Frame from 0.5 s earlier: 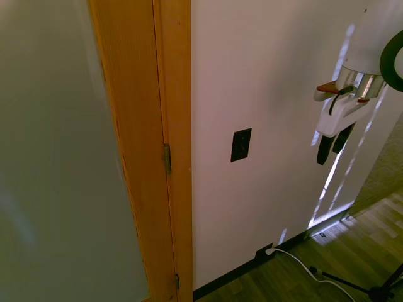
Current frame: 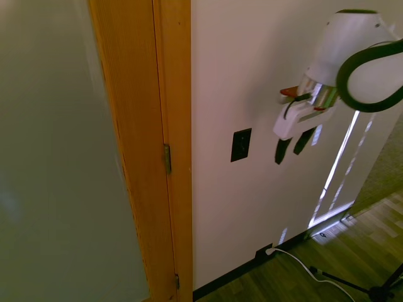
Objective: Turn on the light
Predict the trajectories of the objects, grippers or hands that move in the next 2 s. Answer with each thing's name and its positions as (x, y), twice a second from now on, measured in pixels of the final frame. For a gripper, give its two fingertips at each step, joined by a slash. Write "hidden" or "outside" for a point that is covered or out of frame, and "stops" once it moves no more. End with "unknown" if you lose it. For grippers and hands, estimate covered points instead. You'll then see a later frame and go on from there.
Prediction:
robot gripper: (278, 164)/(296, 154) (240, 162)/(261, 157) (240, 160)/(256, 156) (241, 157)/(251, 154) (241, 155)/(246, 154)

